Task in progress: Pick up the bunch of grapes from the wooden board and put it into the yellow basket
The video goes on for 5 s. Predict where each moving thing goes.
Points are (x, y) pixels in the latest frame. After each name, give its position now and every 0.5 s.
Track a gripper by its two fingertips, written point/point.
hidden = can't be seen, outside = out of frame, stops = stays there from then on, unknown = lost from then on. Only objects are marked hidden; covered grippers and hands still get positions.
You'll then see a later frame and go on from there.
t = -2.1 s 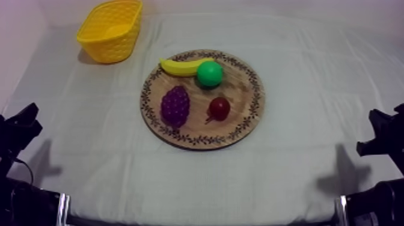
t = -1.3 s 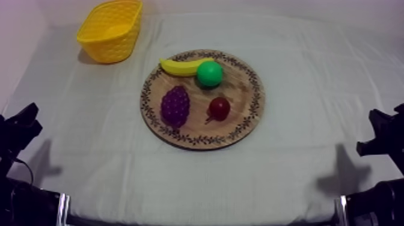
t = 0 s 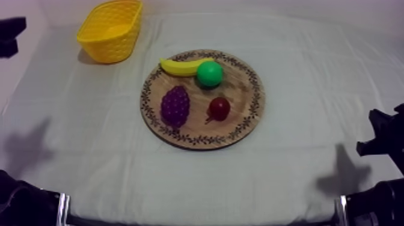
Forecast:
robot's left gripper: (25, 30)/(25, 30) outside (146, 38)/(146, 38) (156, 67)/(156, 67) (146, 81)/(146, 81) (146, 84)/(149, 85) (133, 77)/(168, 83) (130, 78)/(175, 86) (149, 93)/(191, 102) (152, 104)/(192, 113) (157, 104)/(192, 111)

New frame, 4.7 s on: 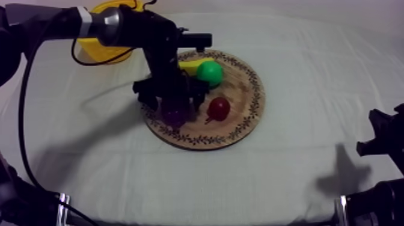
purple bunch of grapes: (175, 107) (175, 107) (169, 101) (152, 94) (103, 79) (91, 50) (79, 20) (88, 15) (101, 16) (114, 20) (119, 33)
robot's left gripper: (154, 104)/(193, 113) (159, 105)/(189, 111) (159, 105)/(187, 112) (145, 89)/(176, 95) (82, 83)/(112, 84) (36, 68)/(62, 66) (59, 29)/(85, 26) (92, 1)/outside (101, 13)/(123, 11) (100, 14)/(127, 11) (98, 11)/(127, 8)

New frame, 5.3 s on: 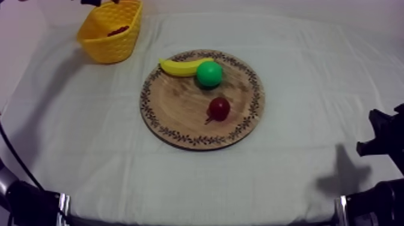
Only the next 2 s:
robot's left gripper: (99, 7)/(119, 5) (91, 15)/(92, 15) (50, 67)/(50, 67) (39, 103)/(39, 103) (39, 116)/(39, 116)

